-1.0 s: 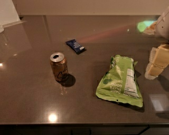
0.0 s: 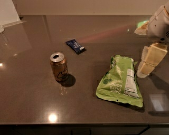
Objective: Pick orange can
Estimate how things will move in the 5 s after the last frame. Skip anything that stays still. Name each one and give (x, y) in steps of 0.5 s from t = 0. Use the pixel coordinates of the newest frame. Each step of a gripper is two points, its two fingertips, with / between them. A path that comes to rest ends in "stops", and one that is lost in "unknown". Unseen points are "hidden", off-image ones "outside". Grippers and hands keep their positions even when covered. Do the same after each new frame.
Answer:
orange can: (59, 67) (59, 67) (59, 67) (59, 67) (59, 67) (59, 67) (59, 67) (59, 67) (59, 67) (59, 61) (60, 51)
robot gripper: (138, 76)/(135, 32) (123, 75)/(121, 33) (106, 75)/(108, 34) (93, 76)/(98, 37) (79, 78)/(88, 40) (71, 80)/(80, 43) (64, 81)/(74, 45) (58, 75)/(66, 49) (53, 69)/(59, 54) (53, 63)/(59, 48) (54, 51)/(60, 37)

